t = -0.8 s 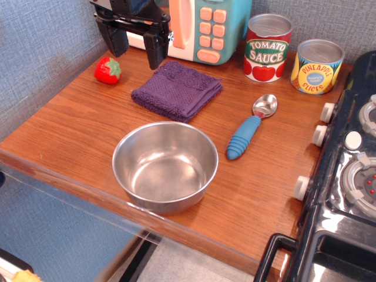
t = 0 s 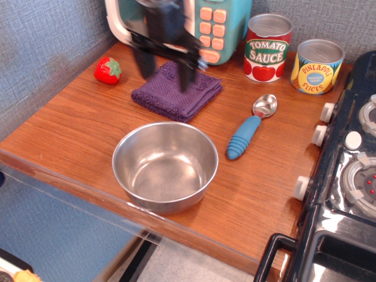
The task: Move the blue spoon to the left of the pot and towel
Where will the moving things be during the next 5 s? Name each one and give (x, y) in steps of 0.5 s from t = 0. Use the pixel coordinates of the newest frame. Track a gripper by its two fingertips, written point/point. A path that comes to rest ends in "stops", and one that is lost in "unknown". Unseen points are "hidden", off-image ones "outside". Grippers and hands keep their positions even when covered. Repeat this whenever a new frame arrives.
blue-handled spoon: (251, 126) (251, 126) (251, 126) (251, 126) (252, 127) (277, 106) (274, 61) (193, 20) (89, 58) (63, 96) (64, 116)
black robot gripper: (147, 78)/(185, 90) (183, 99)/(223, 112) (219, 121)/(260, 134) (231, 134)/(270, 147) (235, 135)/(262, 145) (263, 113)/(285, 120) (259, 66)/(284, 73) (176, 24)/(202, 32) (68, 65)/(91, 74) (43, 103)/(63, 113) (46, 121)/(65, 130)

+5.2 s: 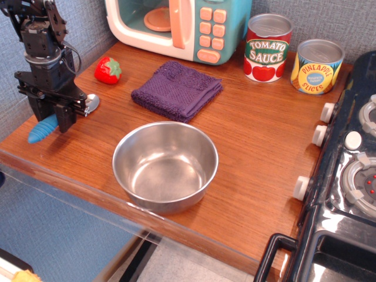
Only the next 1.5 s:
blue-handled spoon: (63, 119) (69, 126) stops
black robot gripper: (45, 122)/(65, 132) (48, 115)/(82, 127) (76, 96)/(109, 112) (78, 98)/(110, 113)

